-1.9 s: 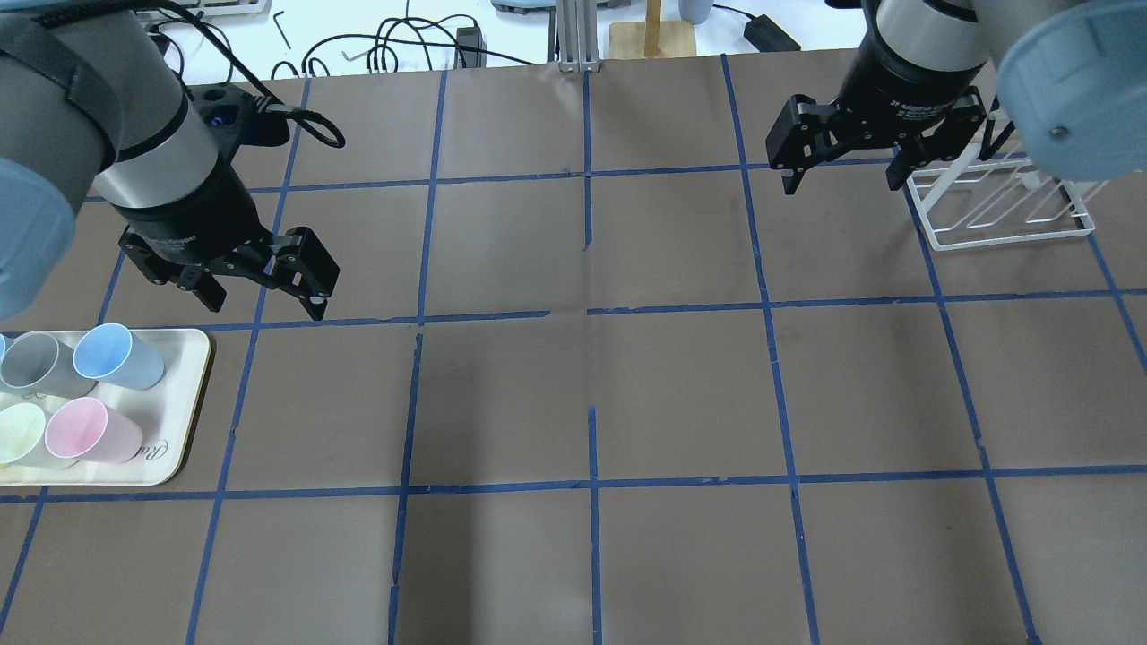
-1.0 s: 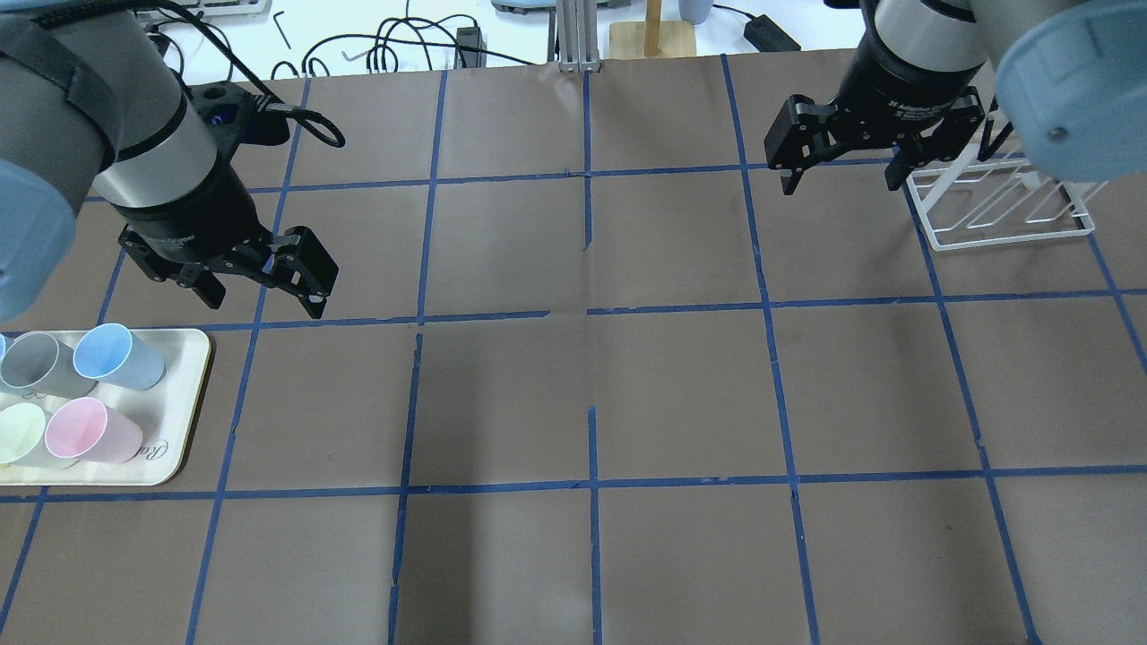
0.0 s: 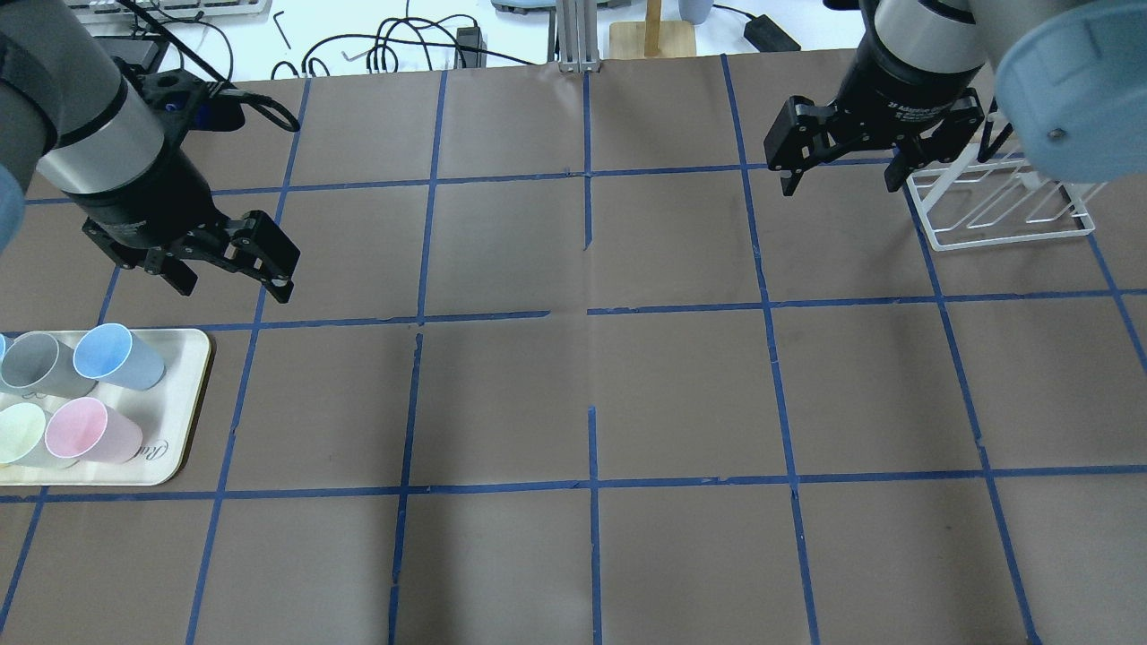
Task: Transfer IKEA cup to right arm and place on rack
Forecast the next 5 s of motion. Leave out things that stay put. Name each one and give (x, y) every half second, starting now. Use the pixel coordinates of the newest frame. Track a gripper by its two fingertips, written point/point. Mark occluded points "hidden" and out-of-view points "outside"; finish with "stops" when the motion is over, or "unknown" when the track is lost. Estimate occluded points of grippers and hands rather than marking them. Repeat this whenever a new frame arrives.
light blue cup: (118, 357) (118, 357) (118, 357) (118, 357) (118, 357) (118, 357) (118, 357) (118, 357) (117, 356) (118, 348) (181, 308)
robot's left gripper: (195, 288)/(283, 295) (120, 279)/(197, 297) (39, 273)/(99, 302) (12, 282)/(57, 318) (25, 292)/(59, 330) (46, 304)/(77, 340) (66, 314)/(94, 348) (81, 325)/(104, 354) (96, 342)/(102, 350) (101, 338)/(102, 339) (154, 314)/(155, 314)

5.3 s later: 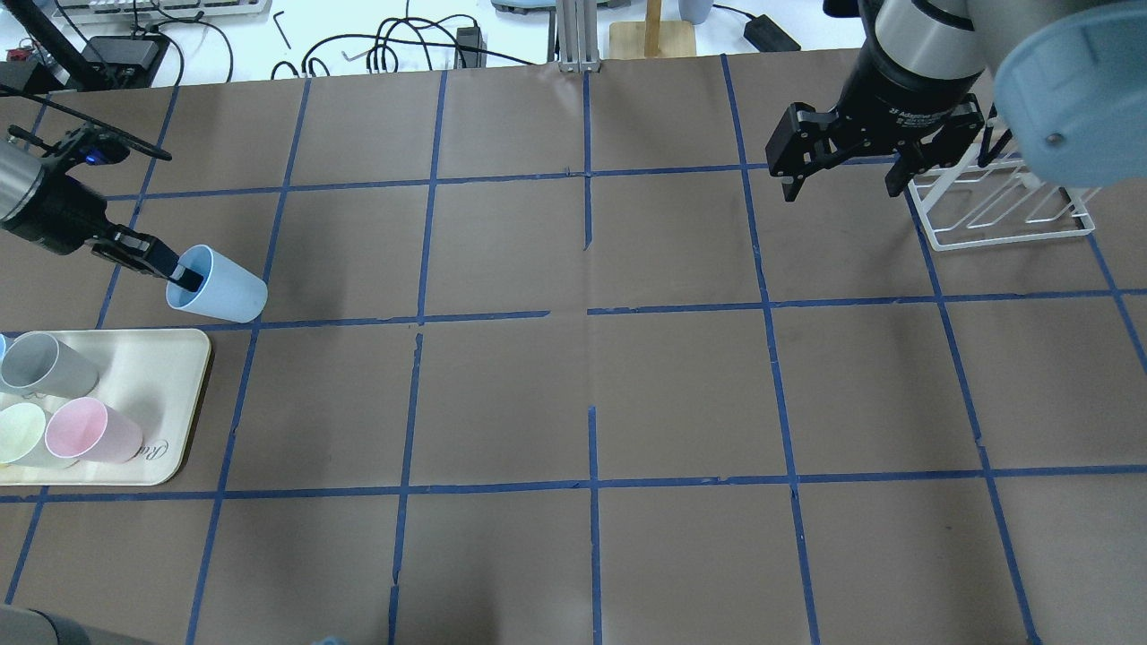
light blue cup: (217, 285) (270, 206) (372, 169) (464, 159) (521, 166) (556, 170) (573, 175) (581, 173) stops
robot's left gripper: (197, 285)/(198, 285) (248, 221)/(249, 220) (358, 184)/(359, 183) (445, 194)/(446, 191) (506, 207)/(506, 205) (539, 211)/(540, 209) (553, 218)/(553, 215) (562, 217)/(562, 214) stops
robot's right gripper: (791, 194)/(886, 190) (797, 188)/(893, 183) (756, 182)/(838, 163) (756, 168)/(814, 139) (728, 169)/(762, 123) (696, 239)/(712, 170) (670, 245)/(680, 157) (652, 249)/(658, 148) (641, 229)/(647, 129) (633, 219)/(640, 123) (603, 218)/(613, 128)

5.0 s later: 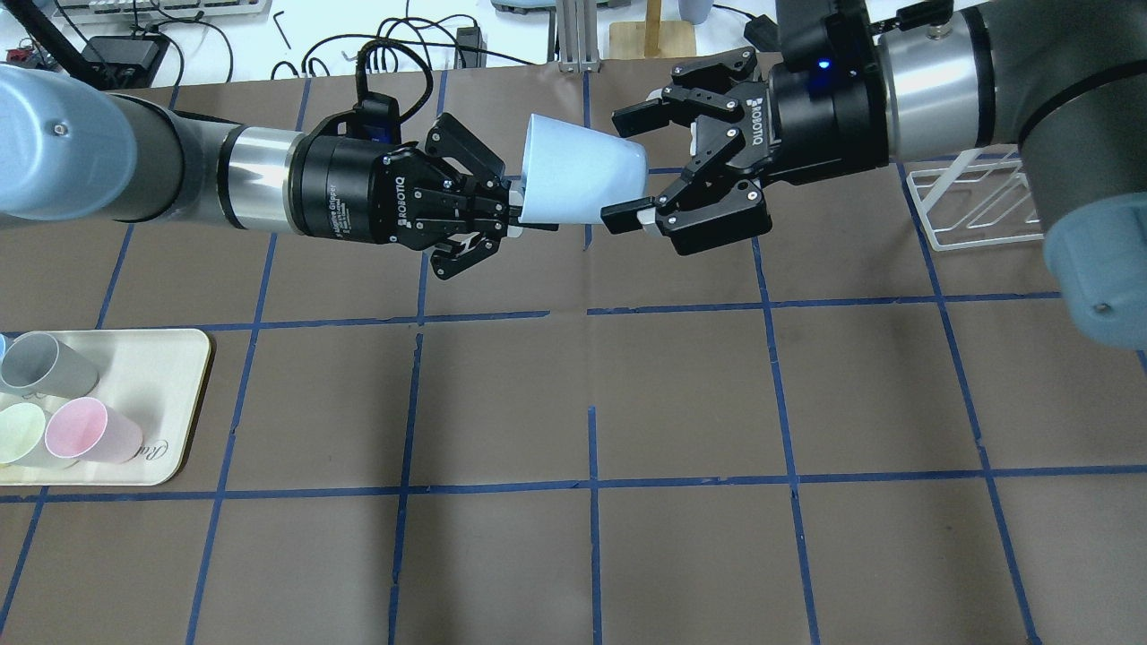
light blue cup: (582, 172) (582, 172) (582, 172) (581, 170) (579, 169) (606, 187) (656, 211) (832, 232) (969, 209) (1052, 165) (1063, 154)
robot's left gripper: (562, 217)/(563, 214) (562, 218)/(563, 215) (562, 217)/(563, 215) (561, 217)/(561, 214) (557, 225)/(560, 202) (518, 244)/(524, 147) (444, 236)/(453, 134) (336, 281)/(388, 218) (213, 293)/(295, 265) (211, 287)/(303, 276) (246, 290)/(338, 285)
robot's right gripper: (603, 218)/(612, 128) (601, 217)/(609, 132) (591, 224)/(601, 143) (582, 217)/(591, 157) (582, 217)/(591, 156) (585, 215)/(595, 158) (652, 251)/(663, 196) (832, 260)/(846, 208) (989, 247)/(1006, 198) (1079, 180)/(1099, 128) (1085, 170)/(1104, 120)

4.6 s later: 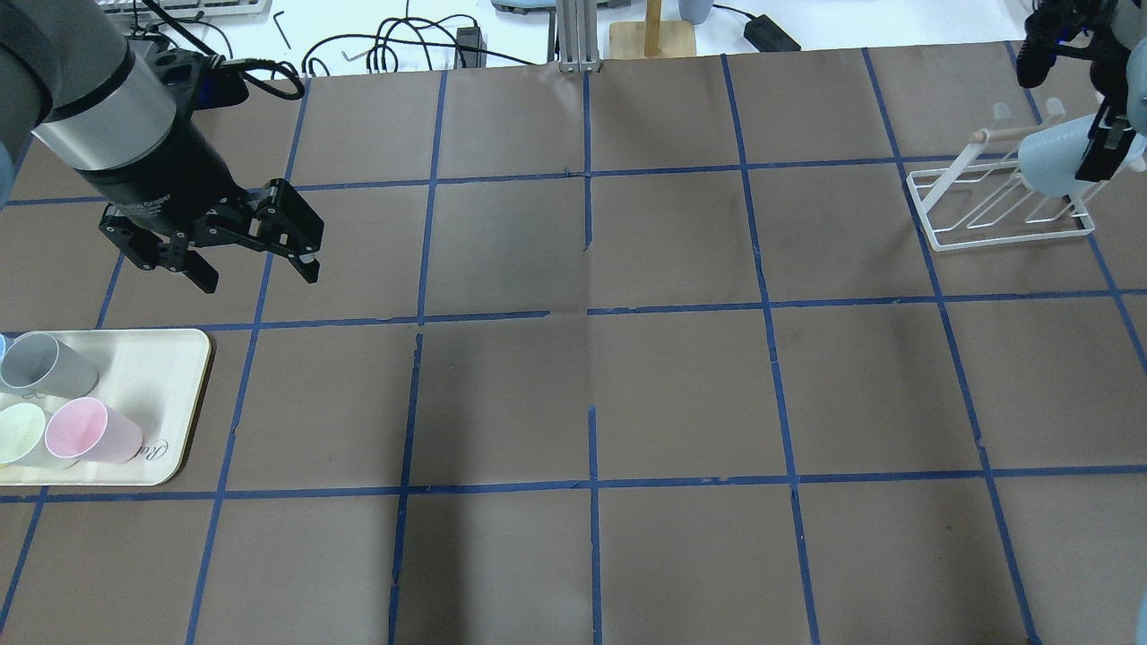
light blue cup: (1065, 156) (1060, 156) (1046, 165) (1036, 167) (1028, 176) (1019, 187) (1010, 198) stops
robot's left gripper: (218, 286)/(311, 276) (253, 291)/(345, 287) (241, 285)/(333, 279) (229, 284)/(321, 278) stops
robot's right gripper: (1086, 174)/(1106, 123) (1081, 172)/(1099, 123) (1063, 180)/(1081, 134) (1052, 183)/(1069, 137) (1042, 190)/(1062, 138) (1046, 175)/(1070, 113) (992, 139)/(1044, 78) (861, 199)/(943, 161) (828, 214)/(921, 195) (803, 196)/(898, 180) (796, 200)/(891, 187)

